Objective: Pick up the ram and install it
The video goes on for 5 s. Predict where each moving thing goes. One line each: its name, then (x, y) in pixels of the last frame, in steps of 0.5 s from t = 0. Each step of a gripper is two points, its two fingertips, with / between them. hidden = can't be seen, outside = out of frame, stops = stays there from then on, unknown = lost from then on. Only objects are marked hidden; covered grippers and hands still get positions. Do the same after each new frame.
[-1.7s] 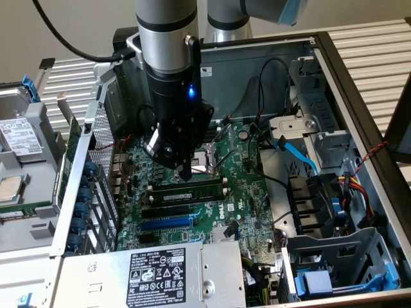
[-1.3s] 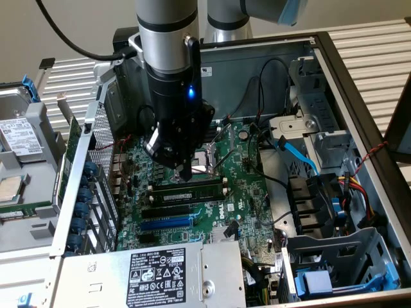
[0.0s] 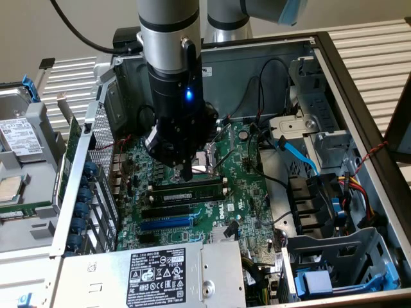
black robot gripper: (185, 180)/(189, 178) (185, 180)/(189, 179) (185, 180)/(189, 179) (185, 180)/(189, 180) (184, 180)/(188, 180) (184, 180)/(188, 180) (184, 180)/(189, 180) (189, 179)/(194, 179) (196, 179)/(200, 178) (202, 180)/(206, 179) (207, 181)/(212, 180)

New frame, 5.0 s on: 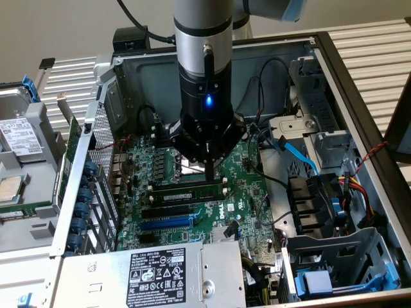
black robot gripper: (207, 181)/(212, 180) (208, 184)/(212, 183) (208, 185)/(213, 184) (208, 186)/(213, 185) (208, 187)/(213, 187) (208, 188)/(213, 188) (209, 189)/(213, 189) (208, 186)/(213, 185) (207, 183)/(212, 182) (204, 181)/(209, 180) (202, 180)/(206, 179)

